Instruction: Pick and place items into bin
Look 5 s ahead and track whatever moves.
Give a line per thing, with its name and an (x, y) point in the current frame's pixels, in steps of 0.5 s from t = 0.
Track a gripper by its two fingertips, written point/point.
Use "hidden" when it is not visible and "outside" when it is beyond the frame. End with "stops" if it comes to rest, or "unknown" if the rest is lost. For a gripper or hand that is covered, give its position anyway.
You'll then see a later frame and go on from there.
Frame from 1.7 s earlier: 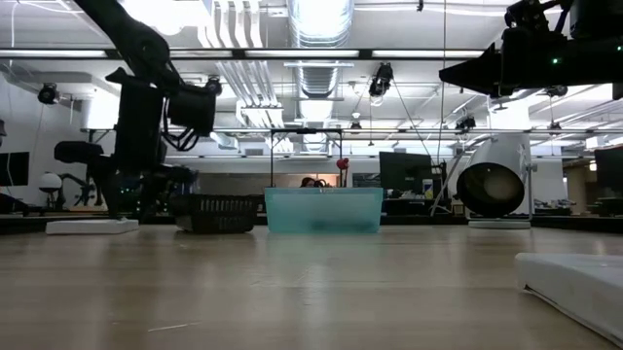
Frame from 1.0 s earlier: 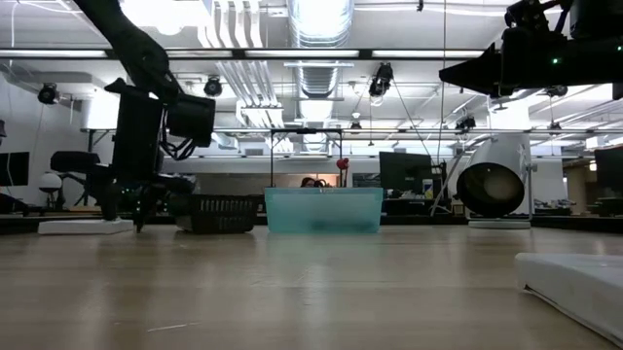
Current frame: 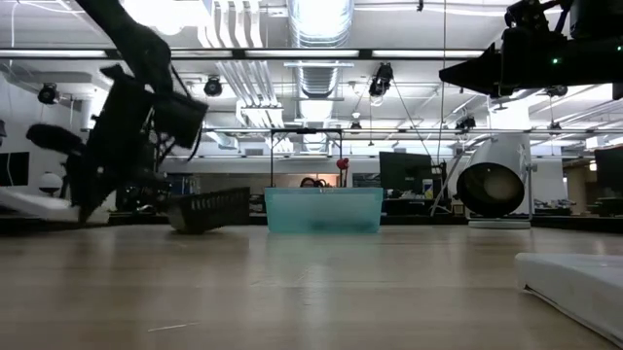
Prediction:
flat white box: (47, 207) (136, 120) (225, 33) (240, 16) (266, 50) (270, 73) (266, 79) (263, 84) (262, 89) (277, 94) (335, 98)
robot's left gripper: (79, 207)/(80, 208) (104, 155)/(105, 155) (230, 36)/(230, 36) outside (246, 32)/(245, 32) (252, 61)/(252, 61) (249, 76)/(249, 76) (250, 75)/(250, 74) (246, 71)/(246, 71) (249, 71)/(245, 68) (257, 80)/(238, 69)
robot's right gripper: (437, 75)/(438, 76) (437, 75)/(438, 76) (437, 79)/(437, 80) (471, 12)/(464, 16) outside (311, 18)/(299, 5) (291, 43)/(275, 26) (279, 58)/(266, 47) (283, 64)/(276, 58) (289, 68)/(288, 67) (339, 84)/(338, 84)

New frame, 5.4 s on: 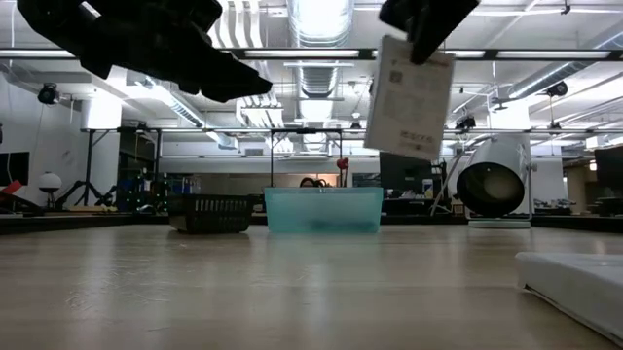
flat white box: (410, 98) (531, 41) (619, 34) hidden hidden hidden hidden hidden hidden hidden hidden
robot's right gripper: (411, 67)/(409, 68) outside outside outside outside outside outside outside outside outside outside

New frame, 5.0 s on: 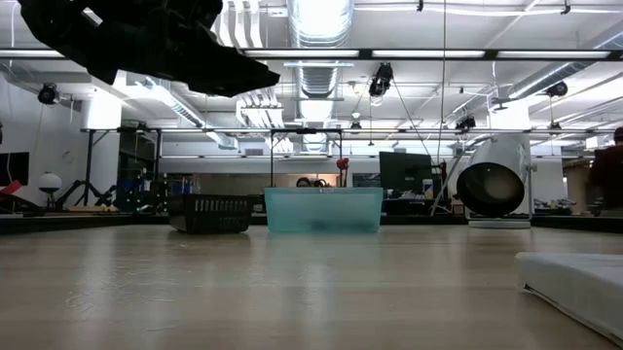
white and green box: (586, 290) (586, 290) (586, 290) (586, 290) (586, 290) (584, 273) (577, 191) (569, 108) (565, 58) hidden hidden
robot's left gripper: (270, 77)/(260, 71) (270, 76)/(260, 71) (268, 83)/(258, 78) stops
robot's right gripper: outside outside outside outside outside outside outside outside (597, 14)/(597, 14) outside outside

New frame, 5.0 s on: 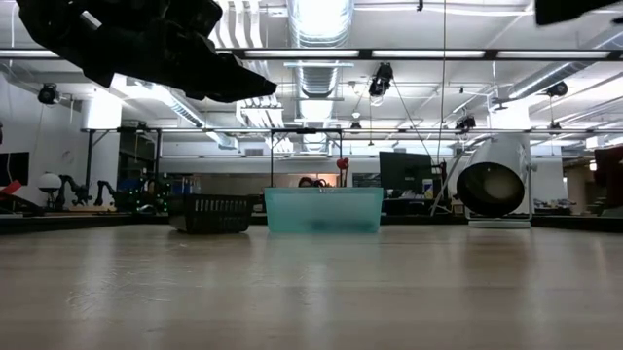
robot's left gripper: (267, 86)/(257, 82) (267, 86)/(257, 82) (267, 86)/(257, 82) (267, 86)/(257, 82) (267, 86)/(257, 82) (266, 88)/(256, 83) (265, 80)/(255, 73) (253, 62)/(229, 49) (262, 70)/(250, 62) (253, 82)/(246, 77) (249, 84)/(241, 80)
robot's right gripper: outside outside outside outside outside (441, 97)/(449, 98) (439, 153)/(436, 152) outside (413, 64)/(409, 65) (472, 53)/(468, 54) (475, 66)/(475, 66)

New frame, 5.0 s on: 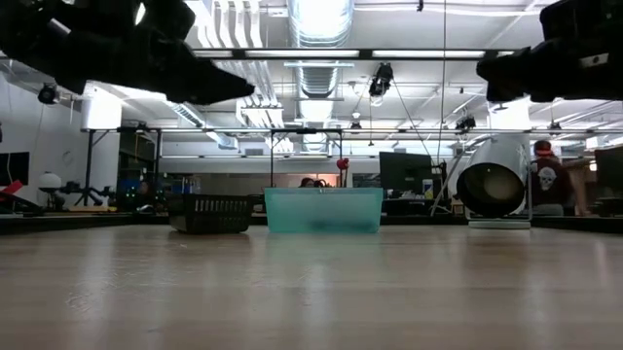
robot's left gripper: (249, 84)/(241, 80) (233, 89)/(227, 84) (211, 99)/(206, 94) (183, 122)/(181, 123) (162, 127)/(162, 127) (144, 92)/(143, 92) (145, 104)/(145, 104) (139, 101)/(139, 101) (140, 93)/(140, 93) stops
robot's right gripper: (475, 66)/(475, 66) (490, 85)/(490, 85) (488, 101)/(488, 101) (486, 106)/(486, 106) (484, 109)/(484, 109) (482, 107)/(482, 107) (482, 97)/(482, 97) (499, 80)/(499, 80) stops

